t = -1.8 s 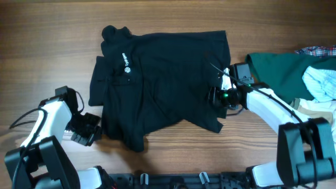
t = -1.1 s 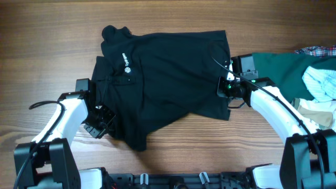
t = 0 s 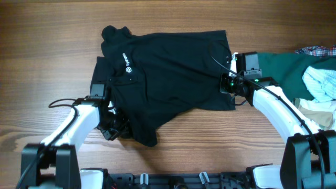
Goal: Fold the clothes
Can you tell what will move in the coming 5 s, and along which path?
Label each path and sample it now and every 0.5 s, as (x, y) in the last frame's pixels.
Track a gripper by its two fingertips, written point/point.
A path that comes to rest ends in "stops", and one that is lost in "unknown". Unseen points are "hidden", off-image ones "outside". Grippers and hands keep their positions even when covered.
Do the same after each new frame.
black polo shirt: (158, 79) (155, 83) (154, 85) (154, 85) (154, 85) (153, 85) stops
robot's left gripper: (128, 131)/(129, 131) (114, 144)/(114, 144) (110, 145)/(110, 145) stops
robot's right gripper: (224, 82)/(224, 82) (228, 79)/(230, 80) (215, 98)/(226, 100) (218, 104)/(218, 105) (244, 70)/(244, 70) (226, 87)/(241, 91) (220, 87)/(223, 88) (223, 55)/(223, 55) (220, 57)/(235, 62) (216, 96)/(225, 100) (215, 98)/(223, 100)

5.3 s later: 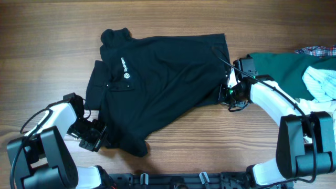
black polo shirt: (151, 84) (151, 84) (154, 86) (156, 87) (157, 88) (156, 88) (155, 89) (154, 89) (154, 89) (155, 89) (155, 93)
robot's left gripper: (110, 145)/(110, 145) (110, 145)/(110, 145) (110, 145)/(110, 145) (110, 145)/(110, 145) (101, 128)/(101, 128) (110, 82)/(110, 82) (127, 86)/(128, 86) (102, 84)/(102, 84) (103, 82)/(105, 81) (123, 127)/(123, 126) (124, 140)/(124, 140)
robot's right gripper: (220, 101)/(221, 101) (214, 101)/(225, 104) (225, 115)/(225, 115) (243, 119)/(243, 119) (225, 100)/(225, 100) (221, 111)/(221, 111) (217, 116)/(217, 116) (230, 127)/(230, 127) (220, 93)/(220, 93) (205, 78)/(206, 78) (199, 59)/(199, 59)

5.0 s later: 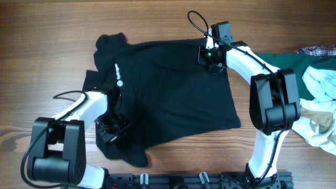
black polo shirt: (155, 93) (156, 94) (156, 94) (156, 94) (154, 89) (154, 89) (154, 89) (164, 81) (167, 78) stops
robot's left gripper: (123, 143)/(123, 143) (123, 146)/(124, 146) (120, 79)/(123, 77) (123, 66)/(123, 66) (104, 52)/(104, 52) (104, 58)/(109, 57) (109, 64)/(114, 63) (112, 69)/(116, 67) (116, 49)/(122, 47) (126, 50)/(129, 50) (115, 46)/(118, 45)
robot's right gripper: (200, 59)/(200, 59) (210, 43)/(210, 43) (214, 51)/(219, 52) (201, 94)/(201, 94) (203, 96)/(203, 96) (199, 53)/(199, 53) (191, 53)/(191, 53) (218, 38)/(218, 38) (213, 43)/(222, 44) (197, 94)/(197, 94) (198, 103)/(198, 103)

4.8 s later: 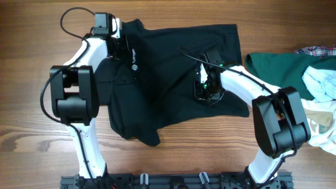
black polo shirt: (167, 78) (167, 78) (167, 78) (166, 78) (165, 79) (165, 79) (163, 81) (159, 84) (156, 84) stops
robot's left gripper: (123, 47)/(126, 46) (111, 38)/(115, 37) (129, 45)/(130, 45) (118, 41)/(119, 41) (107, 48)/(112, 46) (120, 87)/(123, 86) (124, 108)/(124, 108) (106, 112)/(106, 112) (99, 96)/(102, 93) (114, 69)/(116, 68) (97, 71)/(99, 70)
robot's right gripper: (198, 102)/(198, 102) (200, 107)/(200, 107) (189, 110)/(189, 110) (196, 126)/(196, 126) (191, 116)/(192, 116) (206, 80)/(207, 80) (208, 80)/(208, 80) (205, 79)/(208, 80) (210, 90)/(212, 90) (207, 110)/(207, 110) (210, 118)/(210, 118)

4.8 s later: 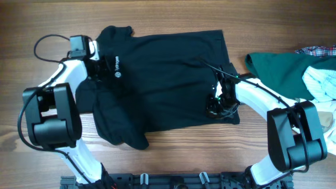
robot's left gripper: (105, 70)/(107, 69) (91, 61)/(102, 57) (120, 65)/(124, 64) (126, 65)/(130, 65) (105, 64)/(113, 64) (102, 69)/(111, 69) (108, 71)/(117, 70) (109, 71)/(119, 70) (102, 84)/(119, 82) (95, 128)/(115, 117) (120, 152)/(134, 139)
robot's right gripper: (209, 117)/(209, 117) (206, 107)/(209, 107) (204, 85)/(204, 85) (207, 113)/(207, 113) (207, 91)/(207, 91) (200, 43)/(200, 43) (201, 48)/(201, 48) (211, 38)/(211, 38) (217, 28)/(231, 31) (225, 37)/(244, 38) (215, 40)/(234, 39)

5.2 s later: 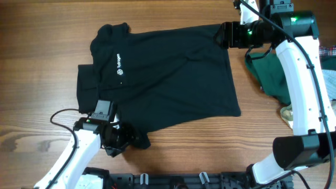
black polo shirt: (157, 80) (157, 79) (158, 77) (159, 73) (159, 73) (159, 73) (159, 73) (158, 71) stops
robot's left gripper: (125, 148)/(138, 139) (135, 144)/(135, 144) (127, 112)/(127, 112) (130, 85)/(131, 85) (127, 102)/(142, 97) (135, 106)/(139, 105) (133, 93)/(133, 93) (108, 69)/(108, 69) (101, 73)/(119, 67) (101, 77)/(120, 70) (101, 78)/(120, 71)
robot's right gripper: (215, 40)/(234, 39) (215, 41)/(234, 41) (215, 41)/(234, 40) (215, 41)/(234, 40) (215, 41)/(234, 40) (215, 41)/(234, 40) (217, 41)/(236, 40) (217, 40)/(236, 40) (220, 53)/(241, 54) (223, 99)/(241, 104) (225, 96)/(238, 103)

